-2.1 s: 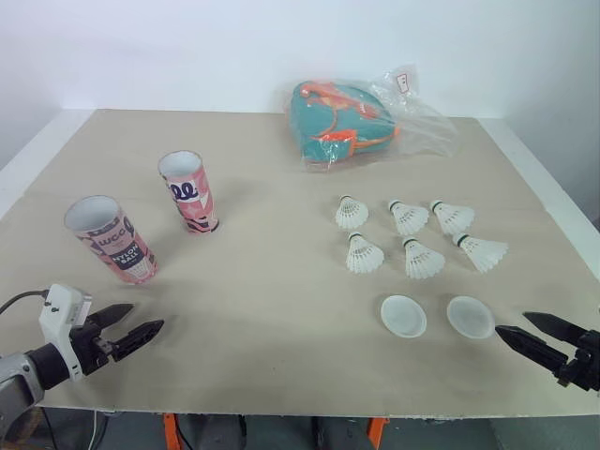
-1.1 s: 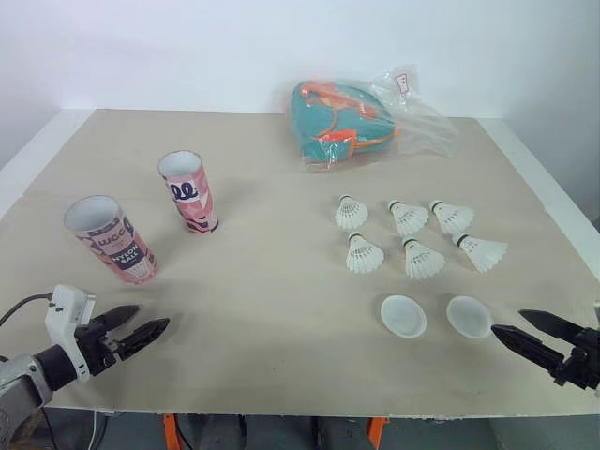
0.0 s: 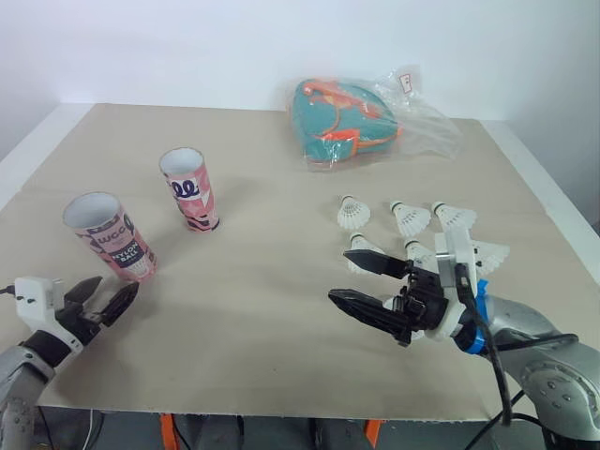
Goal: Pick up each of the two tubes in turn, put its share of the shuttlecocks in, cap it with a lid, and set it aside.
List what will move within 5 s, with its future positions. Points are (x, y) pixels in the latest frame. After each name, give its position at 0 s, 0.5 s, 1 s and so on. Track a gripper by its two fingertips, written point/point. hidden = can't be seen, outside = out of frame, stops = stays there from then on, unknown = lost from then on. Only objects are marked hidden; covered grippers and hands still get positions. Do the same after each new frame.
pink shuttlecock tube: (112, 240) (120, 227) (126, 224) (130, 220) (166, 228) (215, 250) (228, 284) (231, 286) stops
white shuttlecock: (364, 254) (364, 254) (364, 254) (364, 254) (364, 254) (364, 254) (366, 253) (371, 245) (356, 238) (298, 241) (269, 260)
left gripper: (102, 277)/(139, 282) (118, 247)/(159, 252) (128, 242)/(169, 246) (135, 237)/(176, 240) (174, 248)/(202, 261) (222, 271)/(232, 298) (218, 295)/(221, 327) (220, 299)/(221, 332) (220, 301)/(222, 335) stops
right gripper: (342, 253)/(328, 294) (347, 250)/(329, 292) (349, 249)/(330, 291) (351, 247)/(331, 289) (357, 254)/(331, 288) (365, 264)/(332, 285) (368, 255)/(333, 267) (369, 248)/(339, 255) (354, 243)/(343, 247) (303, 249)/(293, 262) (286, 247)/(280, 266)

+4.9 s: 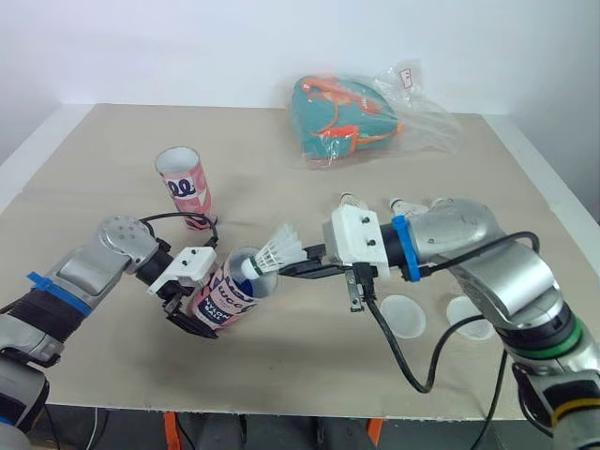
pink shuttlecock tube: (233, 288) (232, 289) (232, 289) (236, 290) (237, 291) (240, 292) (241, 292) (242, 292) (248, 290) (253, 288) (256, 287)
white shuttlecock: (277, 253) (239, 286) (238, 286) (243, 286) (244, 288) (247, 289) (247, 289) (247, 289) hidden hidden hidden
white shuttlecock: (352, 213) (352, 213) (352, 213) (352, 210) (350, 202) (315, 215) (293, 243) (273, 268) (259, 280) (264, 277) (267, 276)
left gripper: (220, 304)/(218, 337) (220, 305)/(219, 338) (220, 305)/(219, 338) (224, 306)/(223, 340) (225, 308)/(225, 342) (228, 309)/(228, 343) (229, 310)/(230, 344) (231, 309)/(231, 343) (235, 308)/(235, 341) (240, 304)/(239, 338) (243, 304)/(242, 338)
right gripper: (282, 260)/(277, 273) (300, 194)/(291, 237) (352, 215)/(324, 232) (350, 199)/(329, 215) (346, 194)/(338, 201) (318, 223)/(311, 231) (302, 248)/(296, 264) (306, 241)/(301, 273) (363, 229)/(347, 268) (424, 257)/(392, 276) (424, 259)/(392, 269)

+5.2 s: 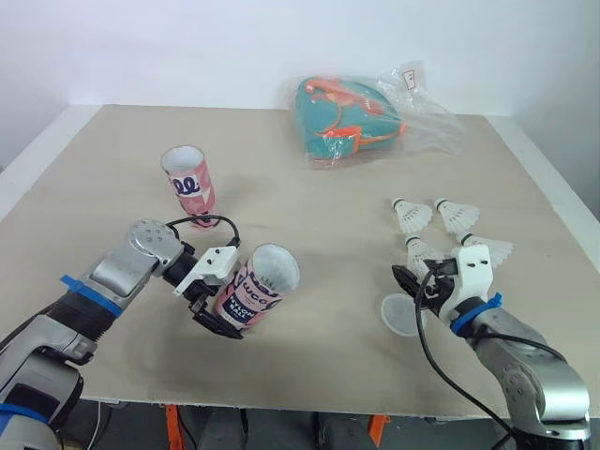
pink shuttlecock tube: (257, 287) (255, 288) (253, 290) (254, 289) (255, 288) (257, 286) (258, 285) (258, 286) (269, 280) (295, 269) (314, 268)
white shuttlecock: (422, 259) (419, 249) (415, 240) (343, 250) (287, 265) (271, 270) (272, 271) (273, 273) (281, 265) (300, 251) (316, 250)
left gripper: (244, 304)/(243, 337) (243, 305)/(242, 339) (242, 307)/(242, 340) (243, 305)/(243, 339) (243, 305)/(244, 338) (245, 303)/(245, 336) (245, 301)/(247, 333) (245, 299)/(247, 332) (258, 298)/(263, 330) (293, 292)/(301, 322) (316, 291)/(323, 321)
right gripper: (424, 260)/(392, 266) (418, 255)/(397, 259) (412, 249)/(402, 251) (349, 257)/(341, 267) (300, 239)/(303, 282) (276, 232)/(279, 261) (266, 254)/(267, 261) (260, 276)/(262, 282) (316, 255)/(318, 261) (386, 272)/(389, 294) (405, 288)/(406, 318)

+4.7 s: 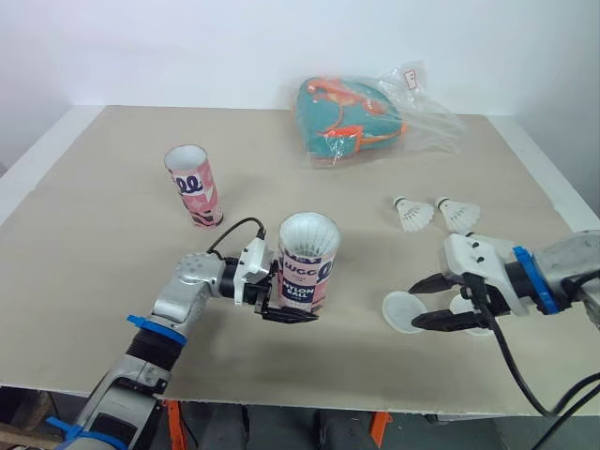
pink shuttlecock tube: (307, 263) (318, 271) (320, 275) (319, 278) (321, 279) (321, 279) (320, 278) (320, 280) (320, 280) (316, 279) (314, 278)
white shuttlecock: (308, 245) (322, 253) (324, 258) (324, 263) (326, 264) (325, 264) hidden hidden hidden hidden hidden
round white plastic lid: (404, 316) (404, 316) (401, 279) (398, 233) (343, 230) (334, 247) (326, 253) (329, 259) (329, 257) (323, 255) (319, 255)
left gripper: (310, 288)/(319, 318) (320, 293)/(327, 323) (320, 295)/(327, 325) (319, 296)/(326, 326) (319, 296)/(326, 326) (318, 295)/(325, 325) (317, 295)/(324, 325) stops
right gripper: (408, 291)/(411, 323) (404, 287)/(404, 314) (400, 250)/(398, 269) (396, 204)/(392, 215) (333, 201)/(333, 210) (318, 221)/(319, 230) (310, 227)/(312, 235) (313, 234)/(315, 242) (313, 233)/(316, 241) (302, 207)/(311, 241) (297, 198)/(309, 244)

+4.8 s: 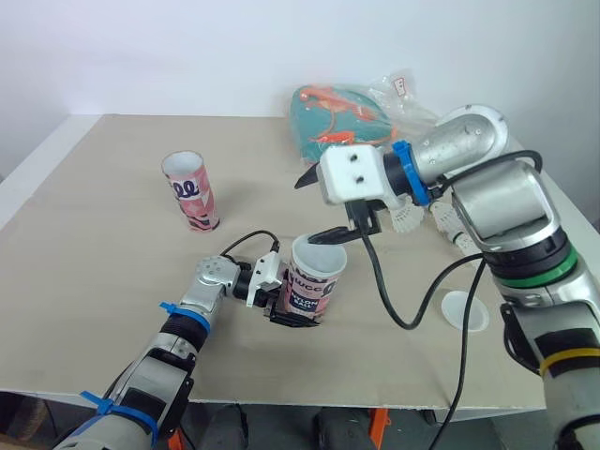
pink shuttlecock tube: (314, 278) (314, 278) (315, 278) (314, 279) (313, 279) (314, 277) (315, 274) (316, 270) (316, 270) (317, 257) (318, 244)
round white plastic lid: (319, 255) (319, 256) (320, 256) (319, 257) (317, 257) (317, 255) (318, 252) (319, 248) (319, 248) (319, 234) (319, 219)
left gripper: (313, 294)/(320, 324) (313, 295)/(320, 325) (314, 295)/(320, 325) (314, 295)/(320, 325) (314, 296)/(321, 326) (316, 293)/(324, 323) (297, 276)/(302, 311) (262, 252)/(264, 293) (255, 238)/(256, 286) (261, 230)/(265, 277) (267, 221)/(273, 268)
right gripper: (294, 188)/(307, 241) (301, 214)/(311, 250) (308, 241)/(314, 258) (312, 257)/(315, 263) (310, 249)/(313, 255) (345, 227)/(348, 262) (368, 232)/(365, 282) (368, 259)/(353, 301) (332, 261)/(318, 301) (328, 253)/(314, 286) (325, 246)/(309, 271)

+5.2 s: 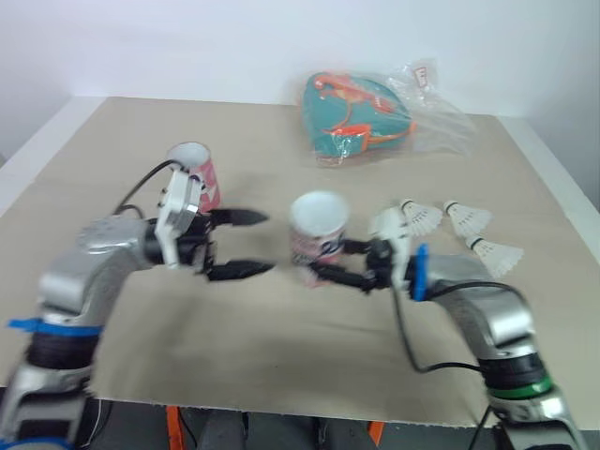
pink shuttlecock tube: (318, 239) hidden (594, 272) stops
pink shuttlecock tube: (190, 189) (190, 189) (190, 189) (190, 189) (190, 189) (190, 189) (190, 189) (190, 189) (190, 189) (198, 185) (208, 183)
left gripper: (270, 217)/(277, 264) (329, 223)/(334, 267) (342, 226)/(347, 268) (338, 228)/(343, 270) (327, 238)/(332, 280) (315, 250)/(320, 291) (261, 262)/(276, 292) (181, 243)/(211, 259) (176, 220)/(208, 232) (192, 203)/(225, 213) (203, 195)/(236, 202)
right gripper: (323, 243)/(307, 265) outside (592, 262)/(581, 279) (584, 266)/(567, 275) (568, 281)/(541, 289) (551, 300)/(512, 308) (431, 256)/(402, 285) (366, 236)/(341, 267) (366, 233)/(338, 263) (375, 233)/(344, 262) (382, 231)/(350, 259)

